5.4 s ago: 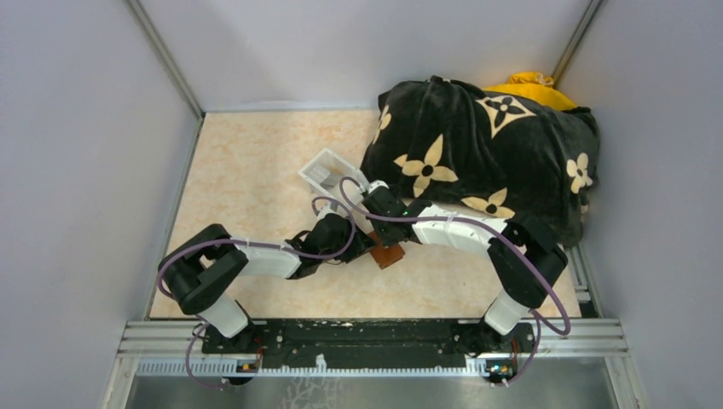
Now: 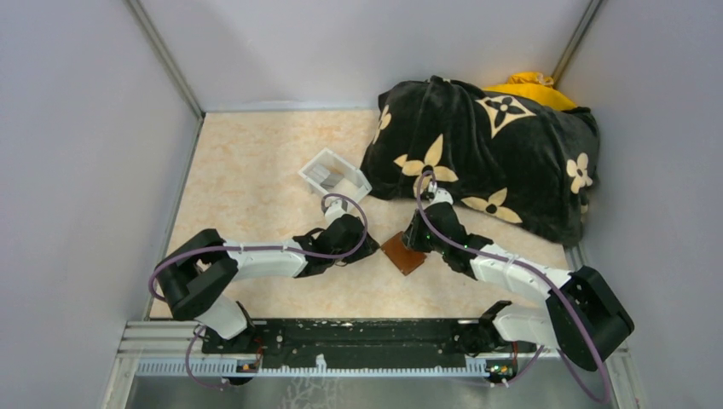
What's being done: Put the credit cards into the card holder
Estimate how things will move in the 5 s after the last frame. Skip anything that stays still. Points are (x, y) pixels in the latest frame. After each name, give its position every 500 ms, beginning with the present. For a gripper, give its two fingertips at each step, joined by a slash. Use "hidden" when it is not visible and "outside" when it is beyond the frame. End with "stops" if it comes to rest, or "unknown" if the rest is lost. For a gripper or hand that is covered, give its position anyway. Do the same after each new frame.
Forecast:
robot's left gripper: (366, 249)/(378, 245) (367, 249)/(378, 244) (367, 250)/(379, 245) (372, 252)/(384, 248) (377, 250)/(389, 246) (382, 248)/(392, 245) stops

